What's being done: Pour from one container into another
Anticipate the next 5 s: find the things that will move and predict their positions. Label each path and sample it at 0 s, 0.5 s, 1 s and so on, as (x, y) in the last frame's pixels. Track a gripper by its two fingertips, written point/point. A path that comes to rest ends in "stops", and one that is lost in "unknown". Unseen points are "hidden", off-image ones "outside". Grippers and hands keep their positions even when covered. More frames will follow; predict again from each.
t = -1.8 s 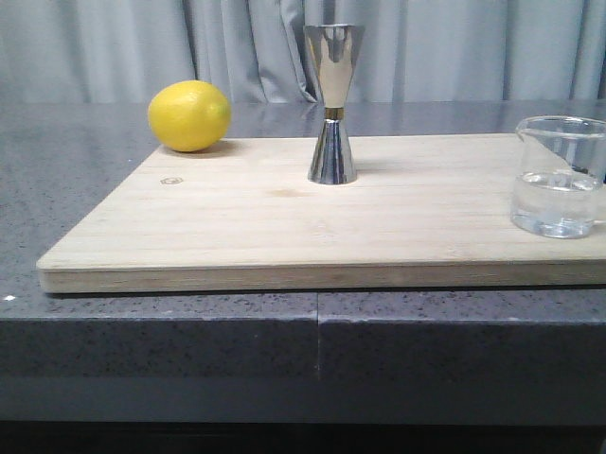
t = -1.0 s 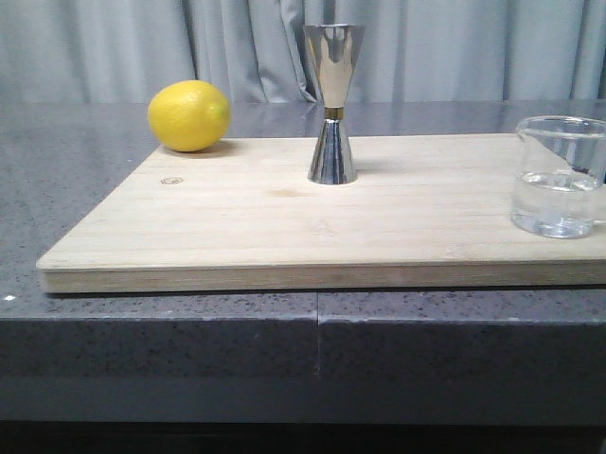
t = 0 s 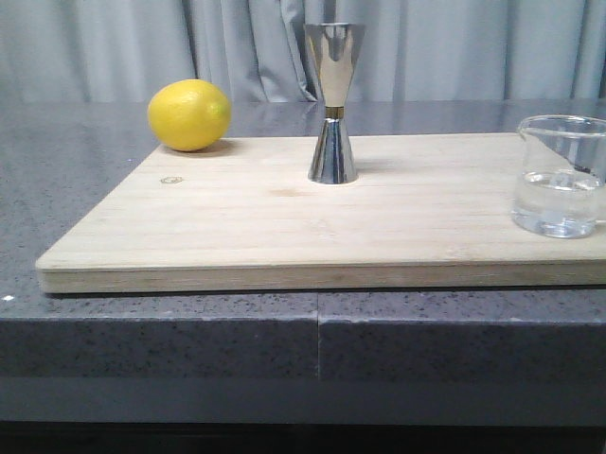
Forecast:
robot's left gripper: outside outside outside (145, 50)/(207, 42) (256, 83)/(314, 76) (257, 74)/(305, 62) (262, 76)/(311, 65) (290, 85)/(338, 77) (318, 106)/(365, 102) (337, 112)/(383, 108) (343, 126)/(379, 123)
robot's right gripper: outside outside outside outside outside outside outside (553, 205)/outside (505, 199)/(571, 181) (498, 197)/(564, 180) (497, 195)/(563, 178)

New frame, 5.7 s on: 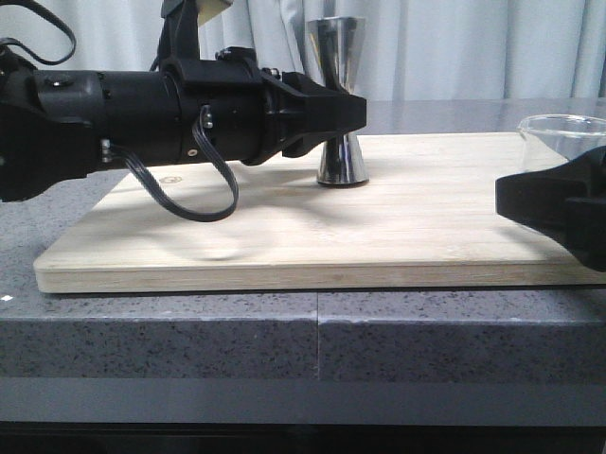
steel double-cone jigger: (340, 101) (344, 99) (363, 104) (368, 103) (374, 102) (374, 102) (374, 102) (374, 102) (376, 105) (383, 112) (384, 114)
small clear glass beaker: (559, 176) (558, 176) (554, 177) (553, 176) (551, 176) (547, 176) (543, 170) (535, 145) (499, 79) (486, 37) (490, 20)
robot's left gripper: (355, 117)/(369, 115) (359, 111)/(370, 110) (377, 116)/(388, 116) (387, 114)/(398, 115) (390, 113)/(400, 114) (390, 113)/(400, 114) (390, 113)/(401, 114) (390, 113)/(401, 114) (391, 116)/(402, 117) (397, 124)/(407, 126) (400, 129)/(410, 131)
robot's right gripper: (502, 193)/(559, 178) (504, 193)/(557, 179) (507, 192)/(555, 180) (506, 171)/(555, 160) (507, 170)/(554, 159) (505, 170)/(550, 159) (500, 160)/(545, 149) (495, 138)/(538, 127) (467, 72)/(510, 61) (452, 28)/(494, 14) outside

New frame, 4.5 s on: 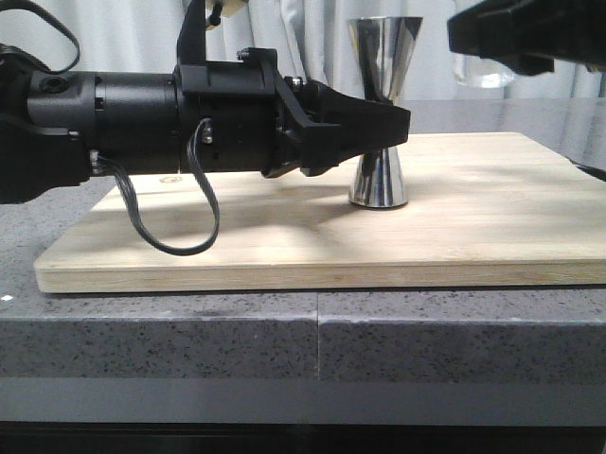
steel double-cone jigger: (383, 112) (384, 114) (386, 117) (391, 106) (397, 91) stops
small clear glass beaker: (486, 37) (490, 20) (495, 3) hidden hidden hidden hidden hidden hidden hidden hidden
robot's left gripper: (397, 124)/(407, 126) (400, 129)/(410, 131) (403, 131)/(414, 134) (410, 128)/(420, 131) (415, 97)/(425, 98) (420, 109)/(430, 110) stops
robot's right gripper: (453, 28)/(494, 14) outside outside outside outside outside outside outside outside outside outside

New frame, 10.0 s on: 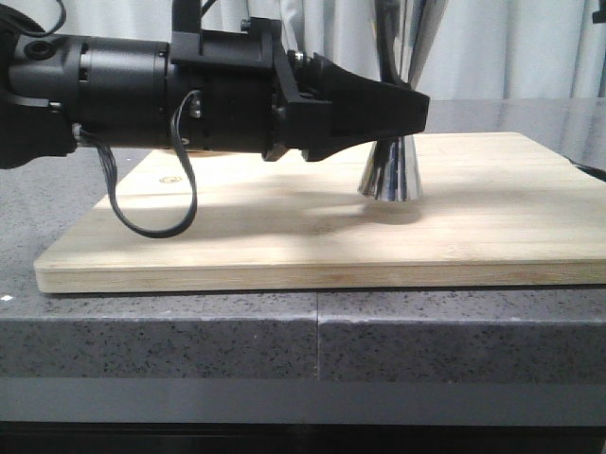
small clear glass beaker: hidden hidden hidden hidden (481, 57) (472, 77) (464, 97) (455, 117) stops
robot's right gripper: outside outside outside outside (454, 60)/(487, 42) (433, 98)/(465, 85) (431, 113)/(463, 101) (424, 118)/(456, 108) (423, 118)/(455, 108) (420, 123)/(458, 111) (419, 111)/(466, 99)

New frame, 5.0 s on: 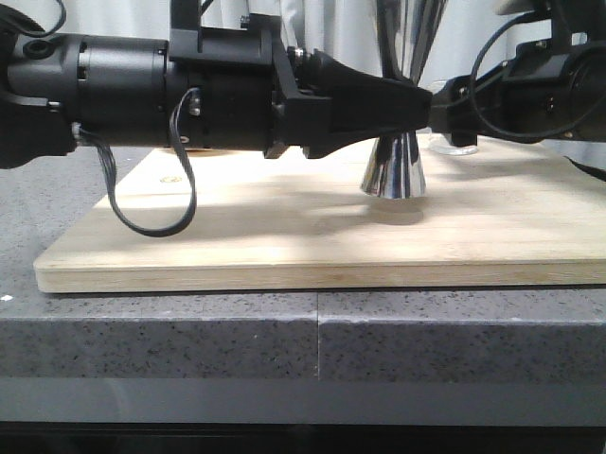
steel double-cone jigger: (401, 91) (401, 91) (355, 73) (309, 54) (271, 43) (269, 57) (268, 72) (270, 86) (271, 95) (272, 102) (271, 101)
robot's left gripper: (417, 107)/(427, 109) (417, 107)/(427, 109) (357, 75)/(365, 76) (286, 51)/(293, 52) (284, 49)/(291, 49) (282, 69)/(289, 69) (279, 82)/(286, 82) (285, 94)/(292, 95) (285, 109)/(292, 110) stops
robot's right gripper: (419, 111)/(466, 99) (429, 48)/(479, 36) outside outside outside outside stops

